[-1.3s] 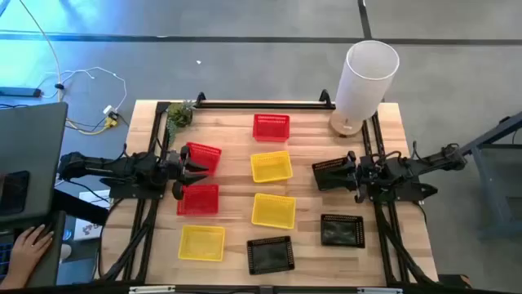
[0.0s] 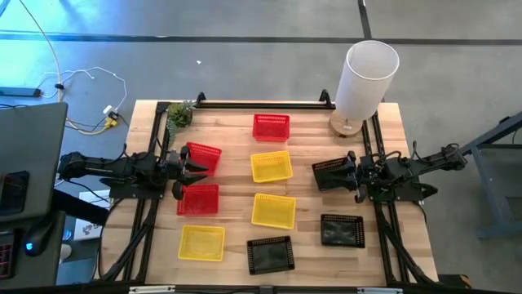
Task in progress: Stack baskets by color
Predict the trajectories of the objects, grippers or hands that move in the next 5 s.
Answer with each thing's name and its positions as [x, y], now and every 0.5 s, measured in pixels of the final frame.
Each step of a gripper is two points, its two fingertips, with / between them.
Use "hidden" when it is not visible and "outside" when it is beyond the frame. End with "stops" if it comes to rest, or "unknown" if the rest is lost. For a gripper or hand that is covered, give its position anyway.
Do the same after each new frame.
robot's right gripper: [330, 178]/[328, 173] [330, 178]/[328, 173] [330, 178]/[328, 173] [330, 178]/[328, 173] [330, 178]/[328, 173] [330, 178]/[328, 173] [330, 178]/[328, 173] [330, 178]/[328, 173] [330, 178]/[328, 173] [331, 172]/[330, 167] [338, 162]/[337, 157]

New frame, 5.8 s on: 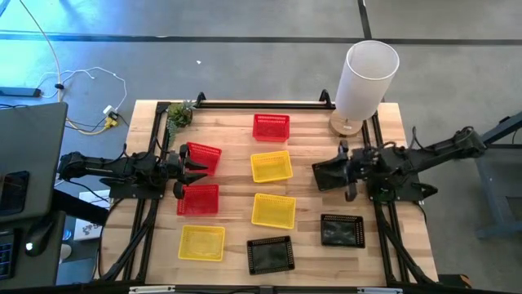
yellow plastic basket: [273, 211] [273, 211] [273, 211] [273, 211] [274, 209] [275, 208] [276, 206] [273, 196] [269, 183] [270, 169] [272, 166]
robot's right gripper: [316, 174]/[315, 167] [295, 186]/[294, 178] [279, 198]/[279, 186] [276, 204]/[276, 194] [279, 199]/[281, 189] [281, 199]/[282, 192] [284, 196]/[284, 196] [277, 195]/[277, 195] [271, 174]/[271, 174] [274, 153]/[274, 153] [275, 148]/[275, 148]

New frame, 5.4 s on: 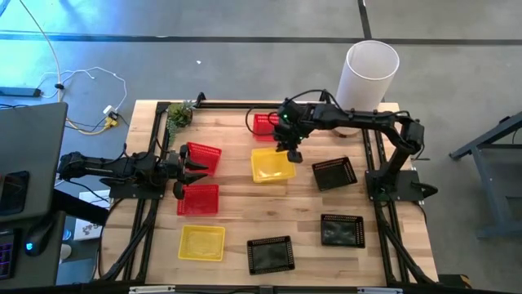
robot's left gripper: [208, 169]/[208, 175] [208, 169]/[208, 175] [208, 169]/[208, 175] [208, 169]/[208, 175] [208, 171]/[208, 176] [207, 172]/[206, 177] [204, 168]/[203, 174] [208, 185]/[206, 191] [202, 213]/[200, 219] [197, 220]/[196, 226] [197, 221]/[196, 227]

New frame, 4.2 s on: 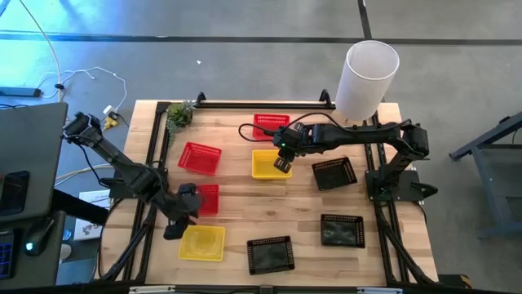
yellow plastic basket: [201, 243] [201, 242] [201, 241] [208, 240] [223, 225] [239, 199] [251, 168] [260, 153] [267, 154] [270, 158] [269, 159]
robot's left gripper: [198, 218]/[197, 224] [197, 221]/[196, 227] [197, 222]/[196, 227] [202, 228]/[202, 228] [219, 218]/[219, 218] [233, 187]/[233, 187] [244, 151]/[244, 151] [251, 136]/[251, 136] [259, 141]/[259, 141] [263, 145]/[263, 145] [261, 146]/[261, 146]
robot's right gripper: [280, 152]/[283, 147] [280, 152]/[283, 147] [280, 152]/[283, 147] [281, 153]/[284, 147] [284, 148]/[287, 142] [281, 144]/[284, 139] [289, 121]/[293, 116] [295, 112]/[300, 107] [301, 106]/[306, 102] [304, 110]/[309, 106] [304, 113]/[309, 109]

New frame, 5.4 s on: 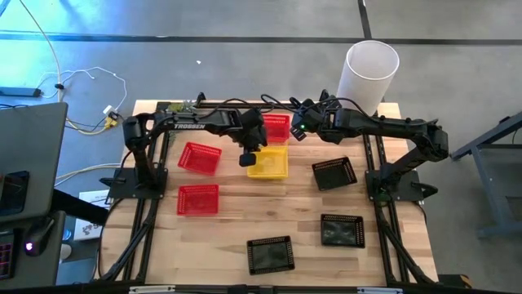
robot's left gripper: [259, 150]/[259, 150] [260, 151]/[260, 154] [255, 144]/[254, 150] [242, 147]/[241, 153] [229, 164]/[228, 170] [226, 181]/[225, 188] [223, 192]/[221, 199] stops
robot's right gripper: [305, 113]/[310, 109] [306, 114]/[311, 110] [308, 123]/[313, 119] [316, 142]/[320, 138] [323, 162]/[326, 157] [329, 166]/[329, 160] [325, 166]/[325, 160] [321, 164]/[321, 158] [321, 167]/[321, 162] [325, 165]/[325, 159] [327, 160]/[327, 154]

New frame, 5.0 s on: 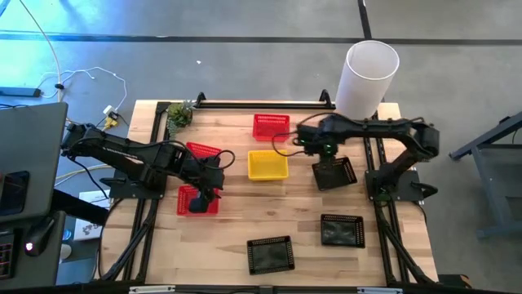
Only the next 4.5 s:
black plastic basket: [334, 174] [334, 174] [334, 174] [332, 175] [337, 176] [343, 187] [344, 205] [345, 223] [344, 231] [342, 232]
robot's right gripper: [327, 160]/[327, 154] [329, 161]/[329, 155] [324, 166]/[324, 161] [328, 165]/[328, 164] [336, 160]/[336, 160] [343, 177]/[343, 177] [344, 203]/[344, 203] [342, 212]/[342, 212] [341, 218]/[341, 218] [338, 219]/[338, 219]

